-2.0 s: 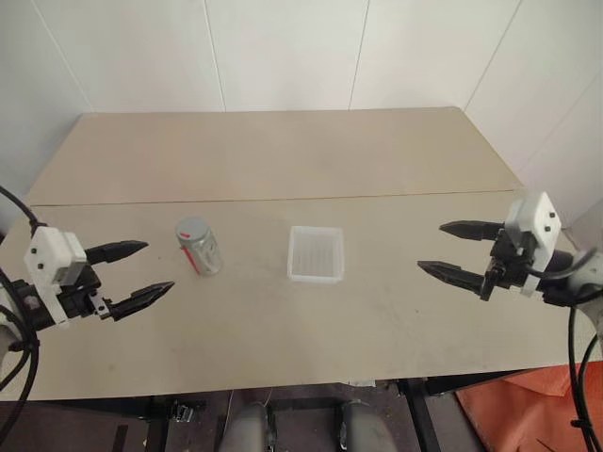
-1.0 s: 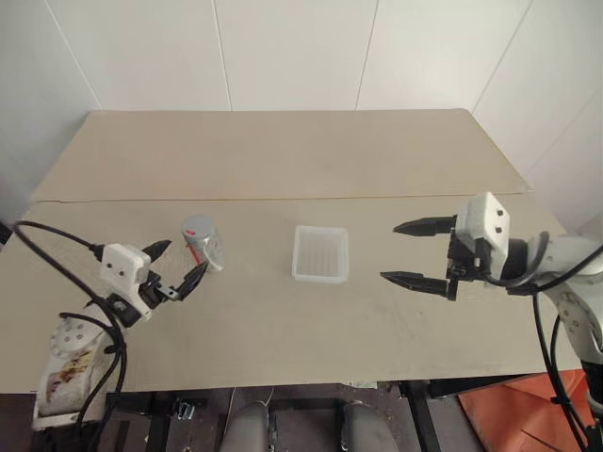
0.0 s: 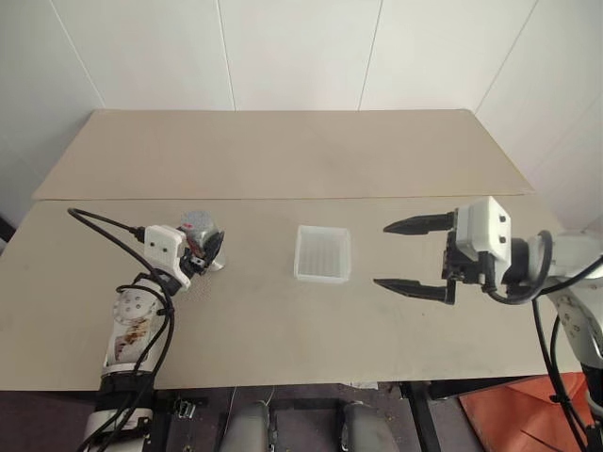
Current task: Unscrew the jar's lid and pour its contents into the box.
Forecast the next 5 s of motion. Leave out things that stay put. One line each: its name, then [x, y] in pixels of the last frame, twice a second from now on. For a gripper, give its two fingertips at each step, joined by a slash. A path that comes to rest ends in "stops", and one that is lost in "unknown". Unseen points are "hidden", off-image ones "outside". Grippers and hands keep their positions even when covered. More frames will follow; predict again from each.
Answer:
silver jar with red stripe: [205, 245] [235, 238] [264, 231] [282, 227] [282, 235] [273, 237] [271, 231] [271, 226] [270, 226] [276, 222] [268, 220]
gray lid with red mark: [197, 224] [228, 213] [260, 202] [279, 196] [280, 204] [272, 206] [269, 201] [269, 195] [266, 196] [273, 191] [265, 190]
left gripper: [192, 222]/[224, 232] [233, 217]/[255, 231] [273, 211]/[286, 230] [298, 208]/[305, 230] [295, 218]/[302, 242] [289, 220]/[296, 246] [286, 213]/[292, 237] [285, 207]/[291, 229] [285, 207]/[292, 229] [291, 204]/[299, 226] [283, 203]/[290, 224]
right gripper: [383, 230]/[373, 281] [340, 207]/[327, 253] [298, 184]/[280, 226] [273, 178]/[254, 208] [267, 188]/[261, 220] [254, 188]/[269, 230] [270, 178]/[264, 222] [266, 169]/[242, 207] [279, 164]/[258, 207] [262, 166]/[241, 213] [279, 167]/[257, 208]

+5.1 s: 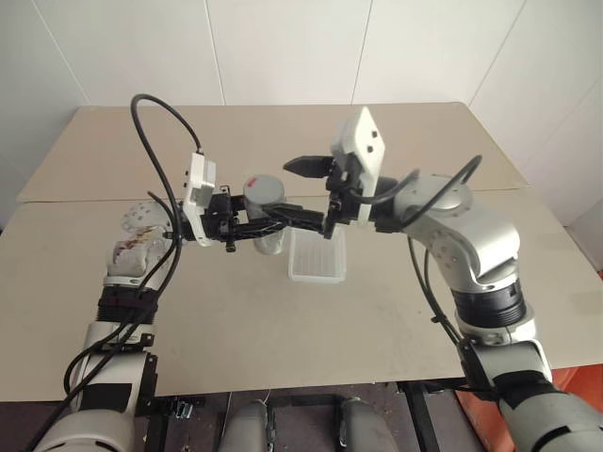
silver jar with red stripe: [267, 219] [266, 222] [268, 224] [264, 224] [263, 218] [279, 194] [317, 189] [327, 190] [279, 159] [282, 190] [315, 193]
gray lid with red mark: [264, 189] [262, 193] [265, 194] [325, 210] [386, 233] [393, 271] [397, 273] [397, 274] [392, 270] [396, 272] [397, 272]
left gripper: [282, 202]/[288, 224] [281, 204]/[288, 226] [284, 207]/[290, 229] [280, 207]/[287, 229] [275, 201]/[286, 223] [282, 178]/[303, 200] [335, 190]/[344, 194] [345, 193]/[353, 197] [273, 150]/[296, 158] [283, 183]/[301, 190] [331, 191]/[341, 196]
right gripper: [283, 167]/[260, 207] [295, 170]/[274, 210] [269, 172]/[251, 215] [328, 193]/[309, 221] [390, 221]/[368, 237] [388, 248]/[364, 267] [365, 219]/[345, 251] [362, 220]/[342, 254] [362, 209]/[338, 237] [362, 205]/[337, 233] [366, 203]/[341, 233]

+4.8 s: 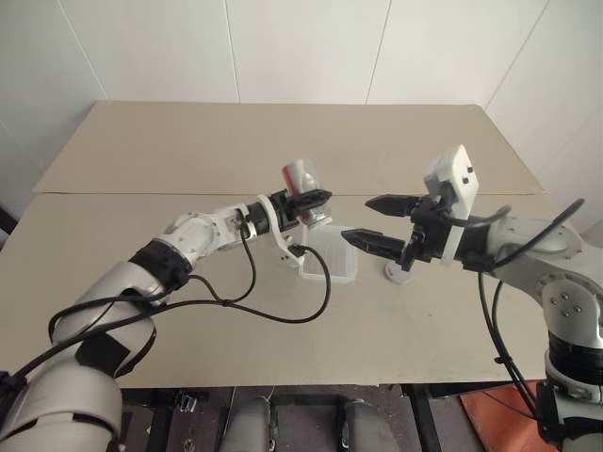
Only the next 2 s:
silver jar with red stripe: [307, 193] [326, 193] [254, 155] [239, 189] [224, 223]
small brown pellet: hidden [328, 235] [331, 273] stops
left gripper: [322, 188]/[333, 194] [343, 196]/[352, 200] [245, 148]/[269, 154] [221, 190]/[250, 203] [197, 233]/[230, 251]
right gripper: [365, 203]/[340, 233] [367, 202]/[342, 233] [368, 202]/[343, 231] [373, 211]/[349, 240] [377, 221]/[354, 249]

